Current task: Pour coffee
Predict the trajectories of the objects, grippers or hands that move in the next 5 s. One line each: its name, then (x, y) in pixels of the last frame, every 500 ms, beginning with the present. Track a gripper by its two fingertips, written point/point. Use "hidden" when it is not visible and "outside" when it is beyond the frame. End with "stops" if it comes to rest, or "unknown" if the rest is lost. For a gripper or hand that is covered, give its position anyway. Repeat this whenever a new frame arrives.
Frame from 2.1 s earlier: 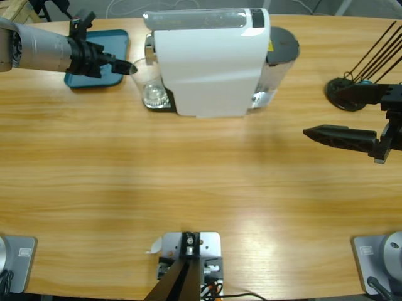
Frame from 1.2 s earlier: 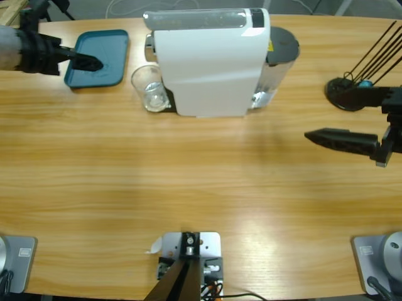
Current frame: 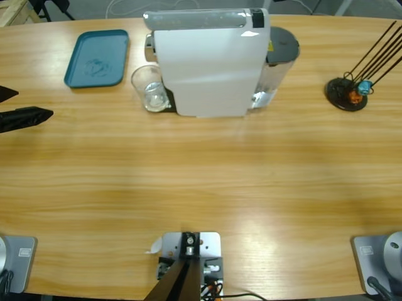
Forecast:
robot's left gripper: outside/(28, 109) outside/(29, 109) outside/(29, 109) outside/(29, 109) outside/(29, 109) outside/(29, 109) outside/(30, 110) (0, 87)/(32, 110) (4, 88)/(36, 111) stops
robot's right gripper: outside outside outside (267, 1)/(267, 1) (266, 4)/(266, 4) (259, 13)/(270, 2) (294, 11)/outside (333, 83)/(362, 46) (334, 71)/(364, 34) (342, 136)/(369, 97) (346, 158)/(371, 115)

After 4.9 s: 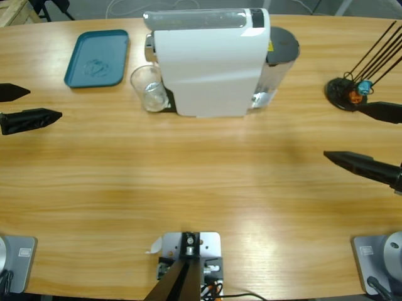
robot's left gripper: (6, 86)/(37, 111) (7, 85)/(37, 110) (15, 90)/(40, 119) stops

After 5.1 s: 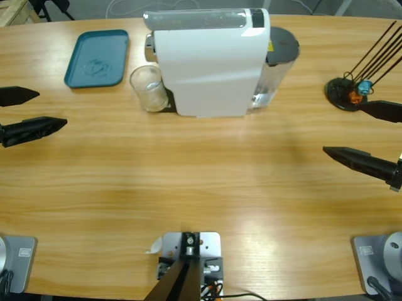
clear glass cup: (150, 88) (150, 88) (150, 88) (150, 88) (150, 88) (150, 89) (138, 90) (97, 59) (82, 42) (87, 55) (87, 58)
robot's left gripper: (14, 90)/(38, 118) (82, 74)/(107, 101) (125, 71)/(149, 95) (134, 70)/(157, 93) (141, 77)/(155, 90) (142, 77)/(155, 89) (132, 80)/(144, 91) (74, 46)/(90, 51) (66, 34)/(81, 36) (69, 52)/(95, 52) (67, 57)/(94, 58)

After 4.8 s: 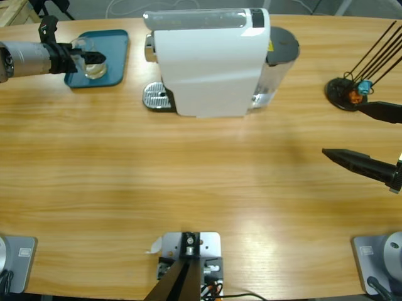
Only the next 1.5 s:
robot's left gripper: (69, 56)/(96, 56) (21, 36)/(53, 36) (17, 105)/(33, 127) (38, 110)/(56, 137)
robot's right gripper: (345, 155)/(372, 114) (345, 155)/(371, 114) (335, 163)/(359, 121) (333, 164)/(356, 122)

